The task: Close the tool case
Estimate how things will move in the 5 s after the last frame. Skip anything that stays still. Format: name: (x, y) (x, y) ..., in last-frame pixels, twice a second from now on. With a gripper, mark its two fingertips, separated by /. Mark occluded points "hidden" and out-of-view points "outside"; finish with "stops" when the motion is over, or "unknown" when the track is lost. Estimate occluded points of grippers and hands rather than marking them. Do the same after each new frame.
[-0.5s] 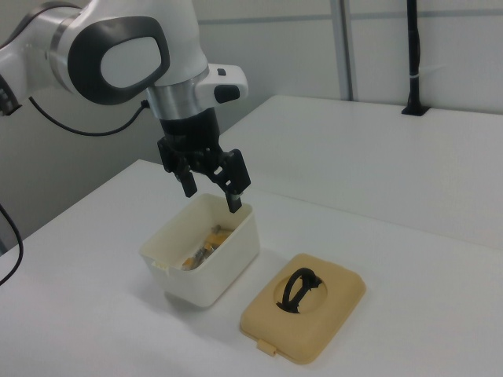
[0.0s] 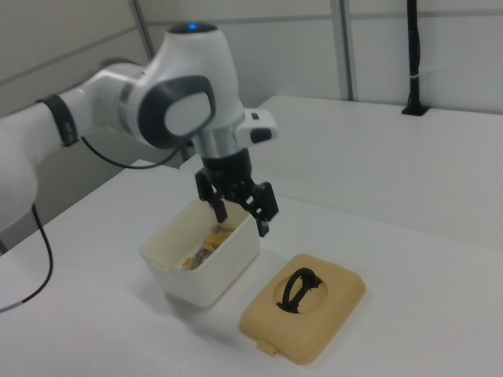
tan lid with black handle: (303, 307) (303, 307) (303, 307) (303, 304) (303, 296) (303, 288) (266, 260) (229, 233) (210, 223) (204, 228) (198, 232)
gripper: (263, 233)/(225, 221) (295, 259)/(259, 247) (308, 279)/(273, 267) (312, 290)/(286, 281) (298, 289)/(293, 287) (297, 268)/(293, 267) (269, 226)/(265, 224) (225, 204)/(221, 203) (201, 206)/(198, 205) (186, 212)/(183, 211) (191, 217)/(188, 216)

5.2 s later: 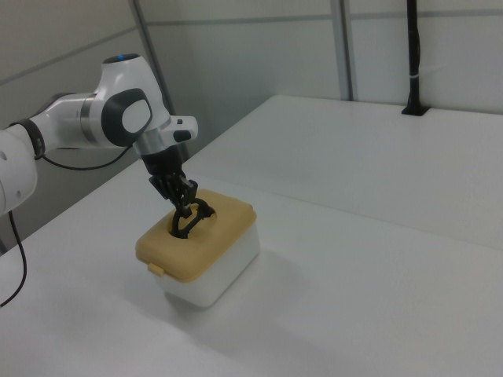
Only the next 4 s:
gripper: (188, 216)/(186, 215) (192, 212)/(187, 211) (194, 211)/(175, 204) (188, 211)/(163, 204) (188, 196)/(160, 190) (234, 208)/(201, 199) (256, 220)/(220, 209) (253, 211)/(217, 200) (246, 200)/(209, 190)

